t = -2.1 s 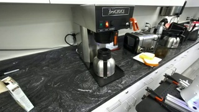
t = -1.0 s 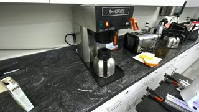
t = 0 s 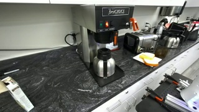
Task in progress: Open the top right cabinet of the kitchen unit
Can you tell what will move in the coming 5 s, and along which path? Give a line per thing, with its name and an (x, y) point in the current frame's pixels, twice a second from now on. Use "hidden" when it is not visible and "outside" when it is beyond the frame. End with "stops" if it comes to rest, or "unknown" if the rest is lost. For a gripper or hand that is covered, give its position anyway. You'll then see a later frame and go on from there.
white cabinet door: (131, 2) (131, 2) (131, 2) (131, 2) (131, 2) (131, 2) (133, 2) (134, 2) (138, 2) (143, 2) (147, 2)

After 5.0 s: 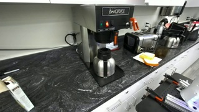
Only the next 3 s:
white cabinet door: (147, 2) (150, 2) (154, 2) (157, 2) stops

